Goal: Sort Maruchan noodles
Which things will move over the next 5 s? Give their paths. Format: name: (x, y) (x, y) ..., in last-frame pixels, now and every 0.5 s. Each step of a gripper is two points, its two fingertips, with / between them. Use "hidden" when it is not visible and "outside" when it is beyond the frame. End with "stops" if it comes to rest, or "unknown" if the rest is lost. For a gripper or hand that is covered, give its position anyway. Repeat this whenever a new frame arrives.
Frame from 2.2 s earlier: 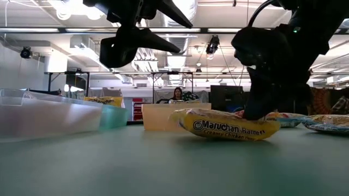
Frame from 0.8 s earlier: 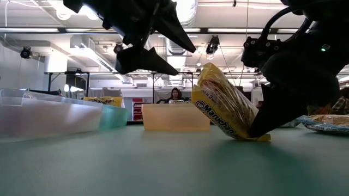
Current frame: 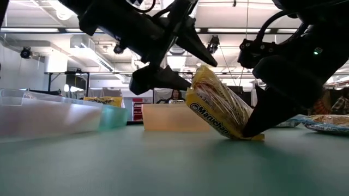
yellow Maruchan ramen packet: (221, 106) (219, 107) (218, 108) (219, 110) (222, 105) (216, 90) (176, 79) (134, 82) (101, 86) (100, 96) (98, 106)
robot's left gripper: (197, 89)/(216, 66) (200, 95)/(218, 74) (202, 92)/(214, 80) (206, 89)/(210, 84) (207, 88)/(209, 85) (203, 67)/(205, 64) (167, 57)/(169, 55) (121, 55)/(122, 54) (98, 74)/(99, 74) (92, 88)/(94, 88) (83, 93)/(91, 94)
robot's right gripper: (248, 144)/(248, 144) (247, 144)/(247, 144) (246, 143)/(246, 143) (247, 142)/(247, 142) (259, 99)/(259, 99) (258, 87)/(258, 87) (259, 88)/(259, 88) (245, 85)/(245, 85) (231, 88)/(231, 88) stops

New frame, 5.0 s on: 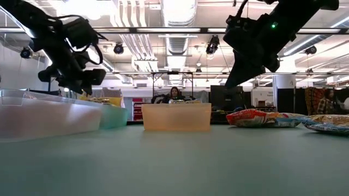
robot's left gripper: (83, 93)/(91, 94) (89, 82)/(97, 82) (114, 77)/(121, 73) (84, 60)/(93, 48) outside outside outside outside (45, 82)/(52, 66) outside outside

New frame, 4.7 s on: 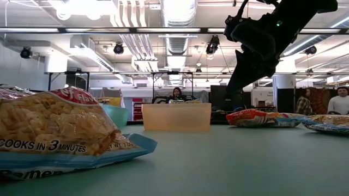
blue beef ramen packet: (52, 134) (52, 136) (118, 130) (158, 127) (158, 127) (159, 127) (183, 125) (191, 124) stops
robot's left gripper: outside outside (96, 125)/(104, 124) (122, 90)/(132, 84) (125, 94)/(139, 84) (95, 155)/(108, 148) (131, 140)/(140, 136) (142, 118)/(149, 115) (160, 104)/(167, 99) (166, 116)/(173, 109) (154, 130)/(160, 124)
robot's right gripper: (229, 94)/(229, 94) (228, 93)/(228, 93) (228, 93)/(228, 93) (227, 93)/(227, 93) (213, 80)/(213, 80) (209, 80)/(209, 80) (206, 81)/(206, 81) (206, 83)/(206, 83) (207, 86)/(207, 86) stops

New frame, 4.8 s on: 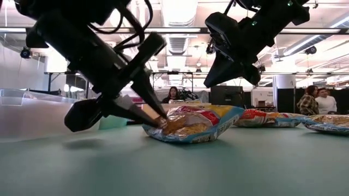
blue beef ramen packet: (192, 124) (190, 122) (188, 120) (185, 118) (187, 119) (187, 119) (186, 117) (185, 117) (200, 118) (212, 118) (212, 118)
robot's left gripper: (159, 125)/(165, 118) (148, 142)/(155, 137) (145, 146)/(152, 141) (142, 149)/(149, 145) (145, 137)/(152, 133) (158, 114)/(164, 108) (151, 137)/(157, 133) (150, 137)/(156, 133) (158, 142)/(165, 138) (172, 150)/(179, 146) (172, 150)/(179, 146)
robot's right gripper: (207, 86)/(207, 86) (207, 86)/(208, 87) (204, 97)/(214, 107) (189, 110)/(202, 123) (189, 108)/(203, 123) (192, 111)/(204, 125) (194, 103)/(207, 120) (200, 89)/(211, 108) (198, 92)/(210, 111) (207, 89)/(220, 108) (210, 103)/(223, 117)

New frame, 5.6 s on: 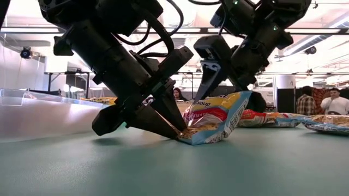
blue beef ramen packet: (212, 118) (210, 117) (209, 117) (207, 117) (207, 115) (202, 111) (195, 94) (191, 70) (197, 80) (195, 89) (191, 94)
robot's left gripper: (172, 150)/(179, 146) (172, 150)/(179, 146) (173, 135)/(180, 131) (156, 117)/(162, 114) (146, 107)/(152, 104) (142, 105)/(148, 103) (139, 106)/(144, 104) (139, 107)/(145, 105) (145, 107)/(151, 105) stops
robot's right gripper: (197, 106)/(214, 124) (195, 116)/(211, 133) (197, 118)/(208, 130) (199, 116)/(209, 128) (198, 107)/(208, 120) (191, 98)/(197, 109) (187, 89)/(190, 95) (186, 61)/(188, 66) (196, 69)/(198, 71) (195, 88)/(197, 88) (185, 95)/(186, 95)

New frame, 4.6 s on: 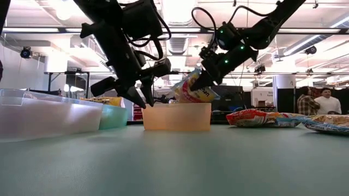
blue beef ramen packet: (195, 90) (190, 95) (186, 101) (184, 107) (183, 110) stops
blue ramen packet: (333, 124) (333, 124) (333, 124) (333, 124) (333, 124) (333, 124) (333, 124) (333, 124) (312, 126) (275, 126) (256, 126)
robot's left gripper: (146, 107)/(151, 106) (146, 107)/(151, 106) (147, 107)/(152, 105) (148, 107)/(153, 105) (153, 107)/(158, 105) (163, 104)/(168, 102) (166, 101)/(171, 99) stops
robot's right gripper: (192, 89)/(193, 89) (186, 98)/(186, 98) (185, 94)/(186, 94) (190, 94)/(192, 92) (208, 84)/(210, 84) (236, 88)/(237, 92) (310, 100)/(313, 100) outside (325, 124)/(327, 125) (252, 96)/(254, 101) (257, 118)/(263, 121)

